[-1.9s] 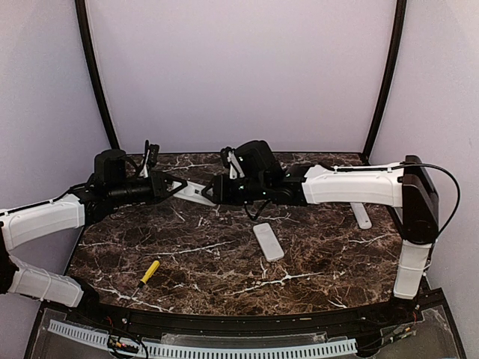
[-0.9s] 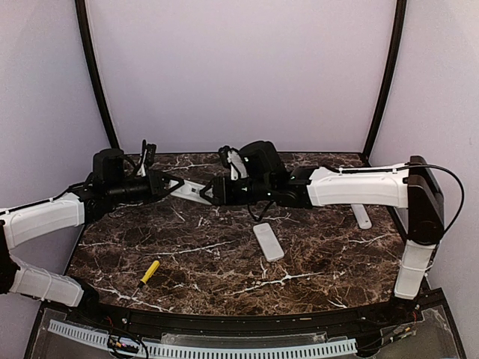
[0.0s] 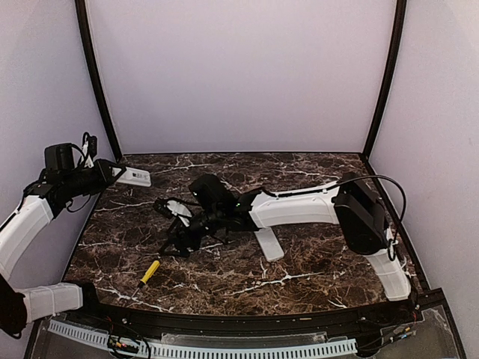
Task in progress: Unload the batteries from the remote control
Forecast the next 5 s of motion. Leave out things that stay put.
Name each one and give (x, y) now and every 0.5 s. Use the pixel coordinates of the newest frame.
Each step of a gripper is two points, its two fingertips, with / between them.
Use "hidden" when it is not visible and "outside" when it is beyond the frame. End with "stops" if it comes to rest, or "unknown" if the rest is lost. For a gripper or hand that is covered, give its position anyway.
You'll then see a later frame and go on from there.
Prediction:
white remote control with batteries: (131, 176) (131, 176) (131, 176) (131, 176) (134, 175) (148, 177) (181, 182) (189, 183) (191, 184) stops
yellow screwdriver: (146, 278) (146, 278) (146, 279) (143, 283) (161, 272) (191, 251) (230, 224) (241, 217) (238, 215) (236, 213) (235, 213)
small white battery cover: (140, 177) (140, 177) (140, 177) (140, 177) (143, 176) (158, 178) (191, 185) (198, 186) (200, 187) stops
robot's left gripper: (121, 171)/(125, 168) (121, 171)/(124, 169) (121, 171)/(124, 169) (121, 172)/(124, 169) (121, 172)/(124, 169) (130, 168)/(132, 165) (172, 165)/(173, 165) (179, 173)/(180, 173) (181, 177)/(182, 176) stops
robot's right gripper: (161, 254)/(167, 237) (154, 270)/(158, 251) (154, 279)/(156, 259) (151, 290)/(150, 275) (153, 284)/(153, 280) (205, 241)/(206, 238) (239, 232)/(241, 232) (244, 221)/(247, 221) (241, 217)/(244, 217) stops

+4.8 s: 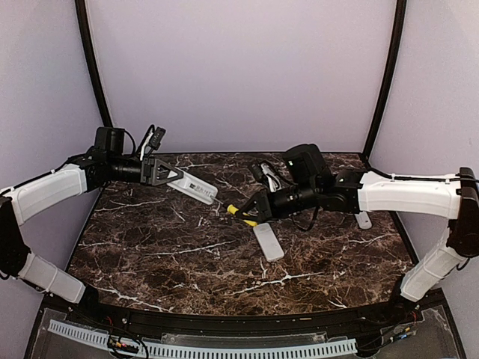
white remote control with batteries: (192, 187) (192, 187) (193, 188) (192, 190) (207, 216) (225, 237) (230, 243) stops
yellow screwdriver: (235, 212) (234, 214) (233, 210) (236, 213) (246, 212) (254, 210) (254, 206) (263, 198) (251, 189) (240, 194) (237, 197)
small white battery cover: (201, 190) (202, 195) (214, 269) stops
robot's left gripper: (182, 176)/(183, 175) (183, 177)/(183, 176) (182, 178)/(183, 177) (183, 179)/(184, 178) (198, 202)/(199, 201) (221, 226)/(223, 225) (226, 230)/(230, 229) (208, 213)/(224, 214) (197, 162)/(204, 161) (215, 183)/(213, 180) (217, 185)/(216, 184)
robot's right gripper: (238, 215)/(241, 215) (238, 218)/(240, 218) (237, 216)/(239, 216) (240, 217)/(242, 217) (252, 218)/(254, 217) (260, 218)/(262, 217) (260, 214)/(263, 213) (265, 208)/(267, 207) (260, 197)/(262, 196) (243, 201)/(244, 200) (242, 201)/(243, 201)

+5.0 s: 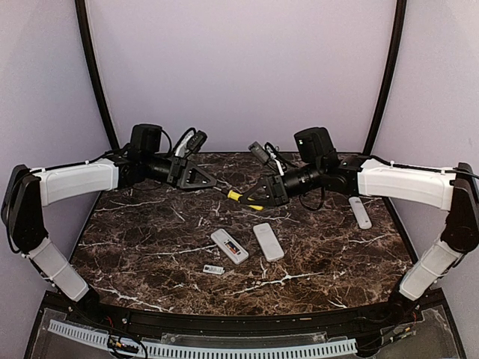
yellow screwdriver: (237, 197) (237, 197) (237, 197) (237, 172) (239, 174) (239, 174) (239, 175) (252, 192) (263, 212) (267, 236) (266, 252)
robot's left gripper: (217, 185)/(216, 184) (218, 187)/(217, 186) (218, 186)/(218, 186) (219, 169)/(219, 168) (222, 171)/(222, 170) (220, 170)/(220, 169) (220, 170)/(220, 170) (213, 185)/(219, 178) (209, 212)/(224, 207) (217, 215)/(232, 215) (227, 220)/(237, 219)
robot's right gripper: (242, 201)/(243, 201) (243, 201)/(243, 200) (243, 195)/(248, 192) (250, 170)/(256, 172) (245, 171)/(246, 172) (244, 174)/(245, 175) (244, 176)/(244, 177) (257, 177)/(259, 177) (261, 221)/(265, 221) (269, 237)/(272, 237) (268, 253)/(271, 253)

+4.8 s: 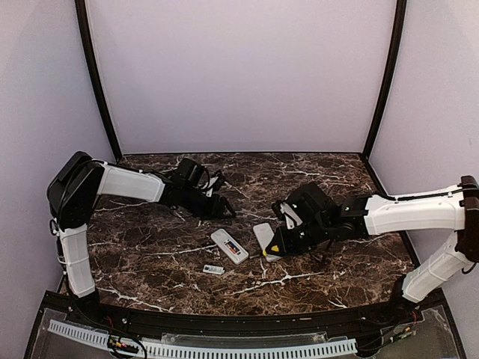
yellow screwdriver: (267, 251) (265, 252) (263, 251) (261, 243) (261, 227) (251, 228) (247, 233) (245, 234) (244, 234) stops
robot's left gripper: (224, 217)/(235, 216) (233, 223)/(243, 223) (232, 229)/(241, 229) (224, 237)/(234, 237) (215, 233)/(226, 232) (199, 242)/(211, 239) (199, 244)/(210, 241) (199, 248)/(209, 245) stops
robot's right gripper: (268, 251)/(272, 250) (266, 254)/(269, 254) (263, 251)/(267, 251) (262, 241)/(266, 241) (263, 226)/(267, 225) (251, 227)/(255, 226) (247, 233)/(251, 232) (246, 233)/(250, 232) stops

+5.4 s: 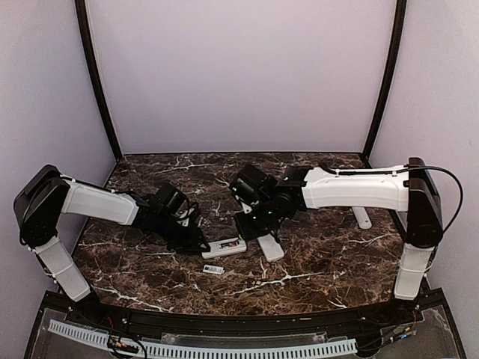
yellow screwdriver: (241, 236) (246, 234) (249, 233) (248, 231) (246, 228) stops
robot's left gripper: (201, 252)/(210, 250) (201, 253)/(209, 251) (201, 253)/(209, 251) (201, 254)/(209, 252) (201, 254)/(209, 252) (201, 254)/(209, 252) (196, 242)/(212, 240) (205, 239)/(220, 241) (207, 249)/(221, 256) (206, 249)/(217, 257) (207, 249)/(216, 255)
robot's right gripper: (242, 235)/(246, 234) (249, 233)/(253, 233) (250, 232)/(253, 233) (249, 231)/(252, 232) (242, 226)/(245, 228) (244, 225)/(248, 225) (244, 230)/(248, 230) (245, 229)/(249, 229) (247, 232)/(251, 231) (246, 231)/(250, 230) (246, 228)/(250, 227)

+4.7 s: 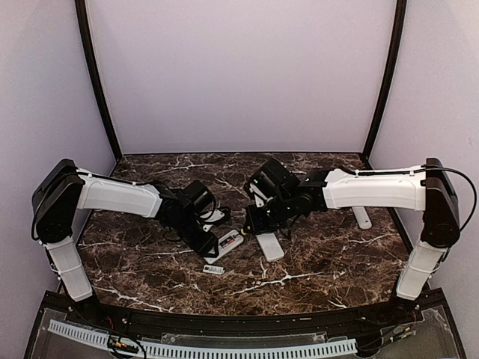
robot's left gripper: (207, 248)/(216, 255) (208, 249)/(216, 255) (208, 249)/(216, 255) (208, 249)/(216, 255) (208, 249)/(216, 255) (208, 248)/(216, 255) (209, 246)/(217, 252) (208, 245)/(218, 253) (197, 241)/(214, 251) (196, 250)/(213, 253) (200, 251)/(213, 252)
robot's right gripper: (246, 229)/(249, 229) (246, 228)/(249, 227) (243, 230)/(247, 229) (241, 233)/(244, 231) (245, 232)/(248, 232) (247, 231)/(250, 231) (236, 230)/(239, 231) (236, 236)/(238, 237) (239, 230)/(242, 230) (241, 233)/(244, 233) (240, 235)/(244, 235)

